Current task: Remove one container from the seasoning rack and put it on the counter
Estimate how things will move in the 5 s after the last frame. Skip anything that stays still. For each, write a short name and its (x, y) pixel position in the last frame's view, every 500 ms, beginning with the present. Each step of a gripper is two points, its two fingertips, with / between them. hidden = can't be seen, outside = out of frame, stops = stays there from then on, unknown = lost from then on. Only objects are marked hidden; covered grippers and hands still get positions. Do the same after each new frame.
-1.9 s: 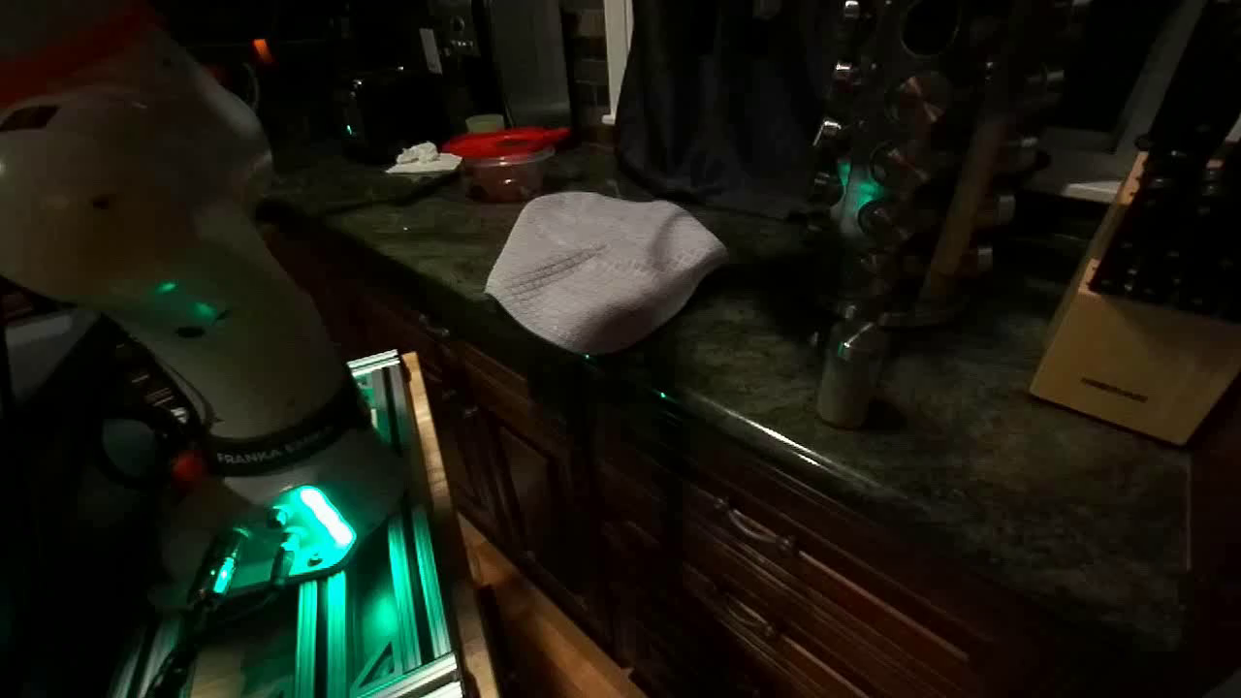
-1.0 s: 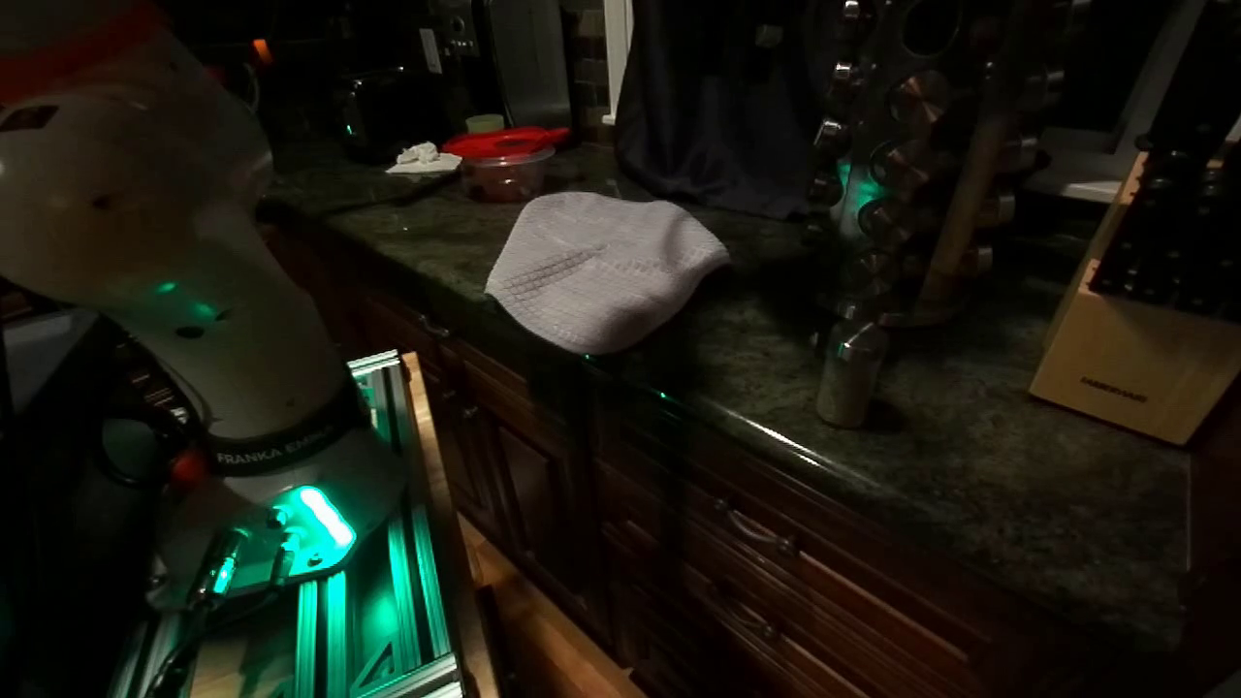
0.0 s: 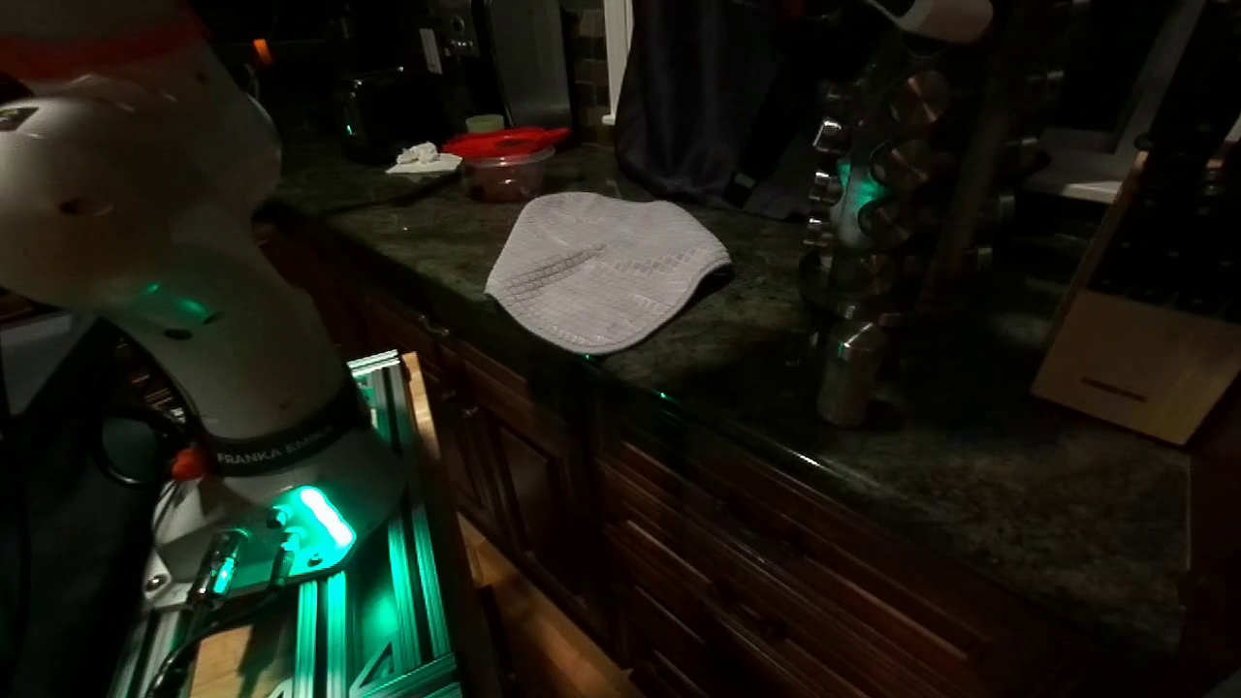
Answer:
black two-finger gripper: (733, 192)/(741, 151) (758, 238)/(769, 201) (778, 283)/(789, 242) (788, 277)/(806, 240) (799, 271)/(824, 238) (809, 265)/(841, 237) (821, 261)/(861, 239) (833, 257)/(881, 242) (844, 254)/(898, 244) stops

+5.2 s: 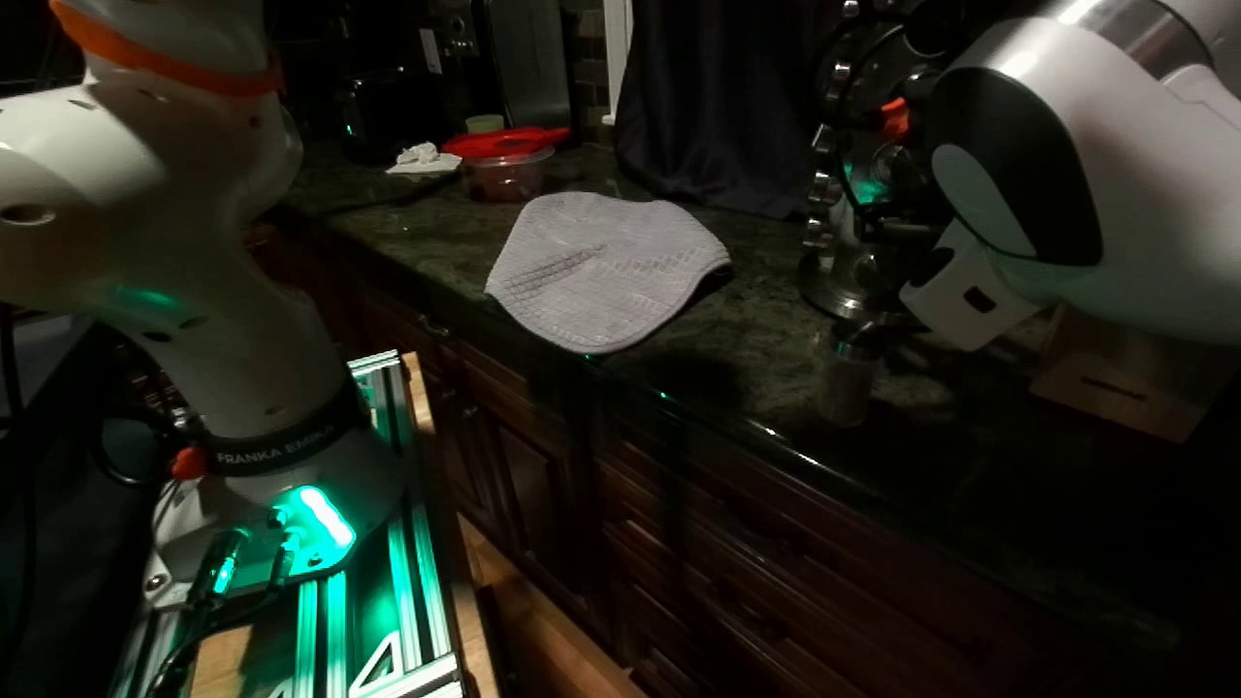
spice jar with metal lid: (882, 219) (882, 219) (889, 221) (897, 223) (910, 225) (915, 225) (923, 227) stops
black two-finger gripper: (845, 250)/(904, 244) (847, 250)/(905, 244) (852, 252)/(911, 246) (860, 254)/(919, 246) (873, 254)/(931, 246) (878, 256)/(936, 248) (887, 256)/(945, 248) (895, 255)/(953, 248) (897, 253)/(955, 247) stops

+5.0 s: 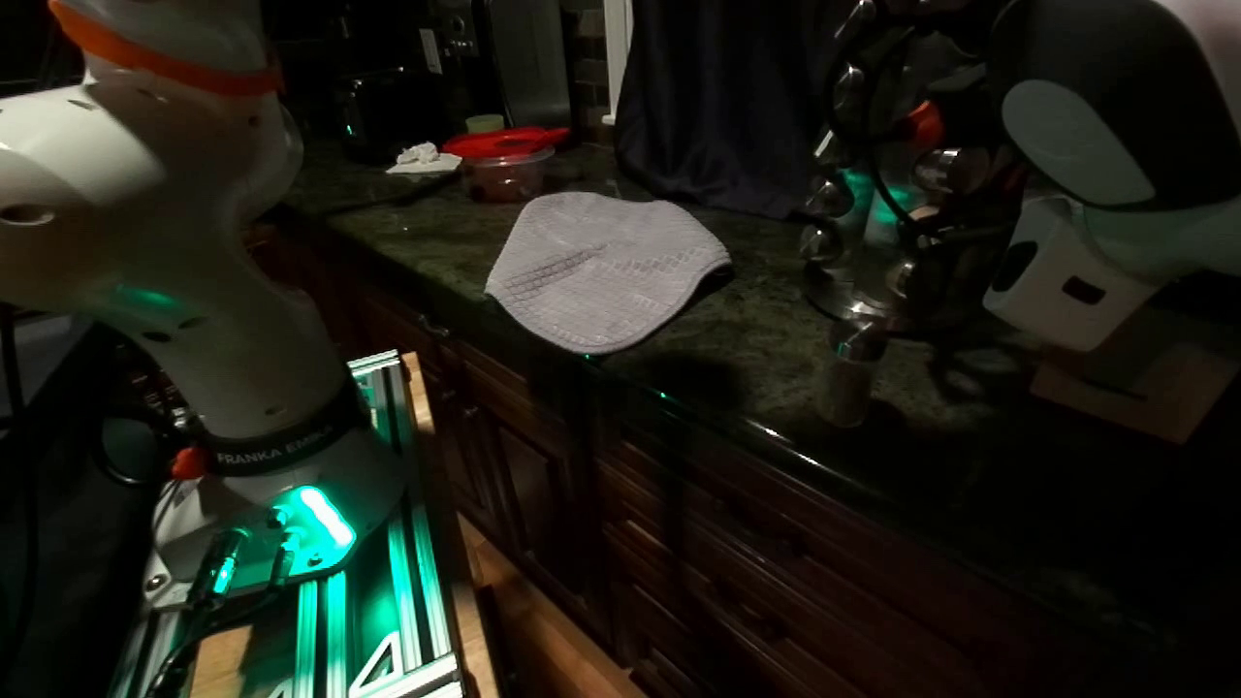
black two-finger gripper: (906, 252)/(964, 246) (887, 250)/(947, 244) (871, 246)/(935, 242) (861, 243)/(928, 240) (865, 239)/(931, 238) (875, 236)/(932, 234) (883, 235)/(928, 233) (893, 235)/(936, 234) (902, 234)/(945, 235) (910, 231)/(953, 237) (912, 227)/(955, 235)

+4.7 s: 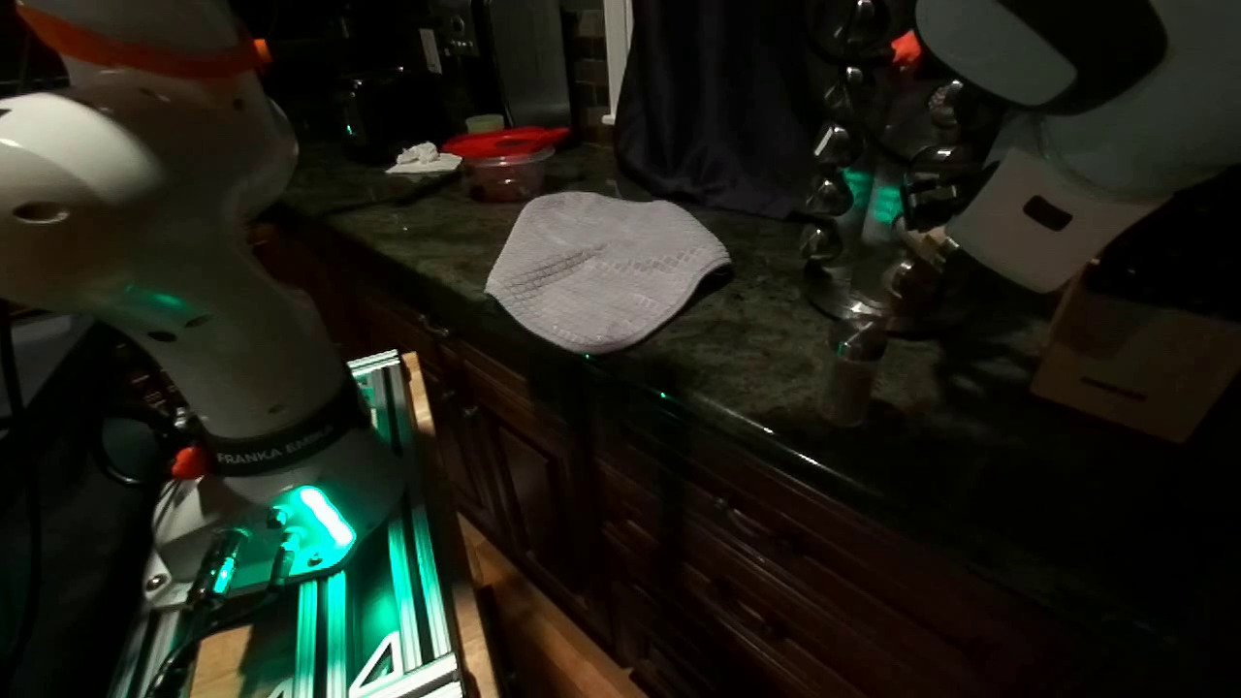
spice jar with metal lid: (937, 246) (937, 244) (940, 244) (942, 244) (940, 244) (942, 244) (944, 244) (951, 244) (961, 244) (971, 243) (976, 241)
black two-finger gripper: (913, 229)/(956, 237) (912, 225)/(954, 233) (914, 224)/(955, 230) (913, 224)/(954, 228) (906, 225)/(950, 226) (904, 230)/(956, 221) (905, 241)/(964, 218) (914, 251)/(972, 217) (925, 257)/(979, 217) (933, 258)/(984, 217) (938, 257)/(987, 216)

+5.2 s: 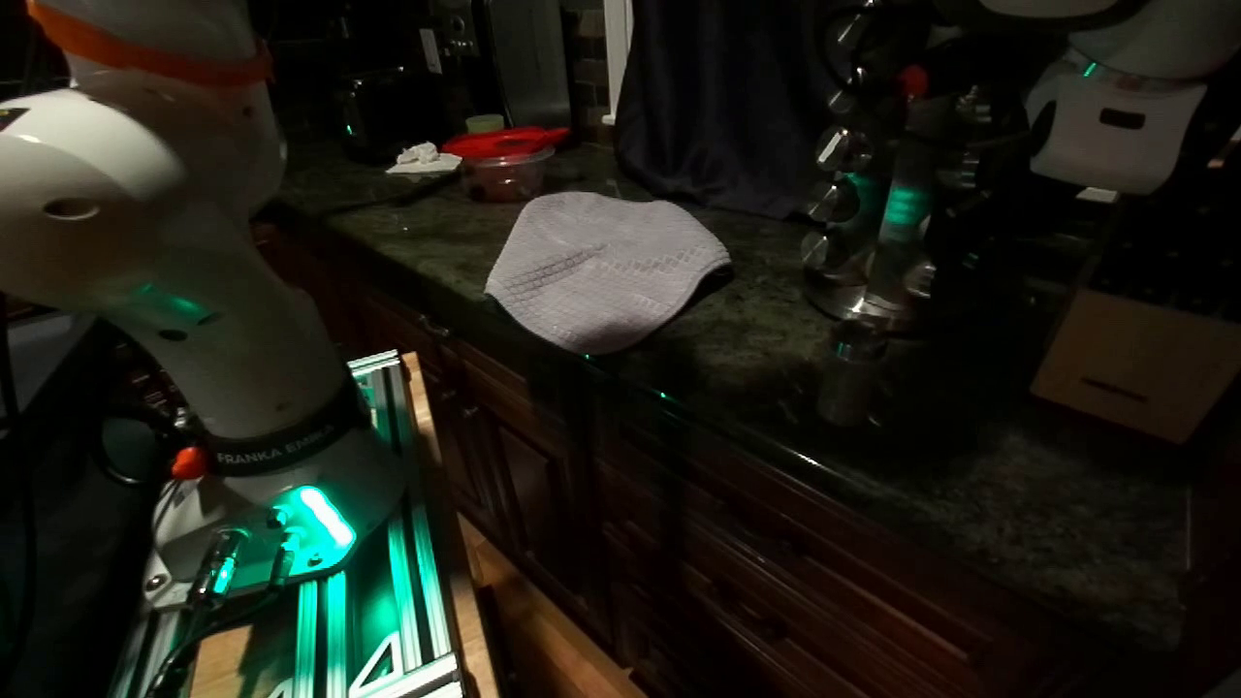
spice jar with metal lid: (977, 240) (978, 240) (979, 239) (979, 239) (979, 239) (976, 239) (968, 240) (958, 243) (950, 244) (943, 244) (934, 244)
black two-finger gripper: (940, 256)/(989, 215) (943, 255)/(991, 214) (946, 254)/(993, 213) (945, 250)/(992, 209) (941, 247)/(988, 206) (928, 250)/(973, 209) (914, 258)/(960, 217) (912, 263)/(959, 222) (912, 264)/(958, 223) (906, 264)/(952, 225) (895, 265)/(944, 228)

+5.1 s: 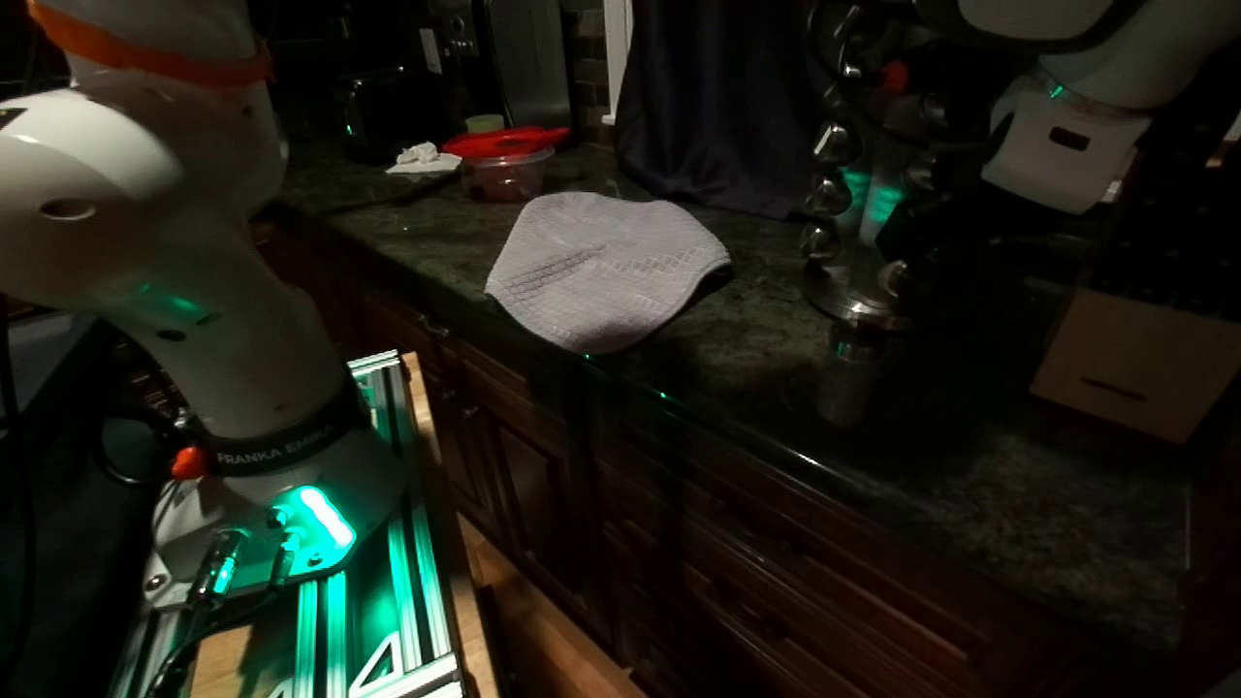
spice jar with metal lid: (933, 244) (931, 244) (935, 244) (938, 244) (947, 244) (955, 244) (962, 244) stops
black two-finger gripper: (894, 266)/(942, 229) (896, 264)/(939, 234) (904, 254)/(938, 231) (907, 238)/(933, 222) (918, 233)/(939, 219) (930, 230)/(947, 217) (940, 225)/(954, 214) (946, 220)/(960, 208) (953, 214)/(966, 203) (957, 204)/(971, 191) (958, 192)/(973, 178)

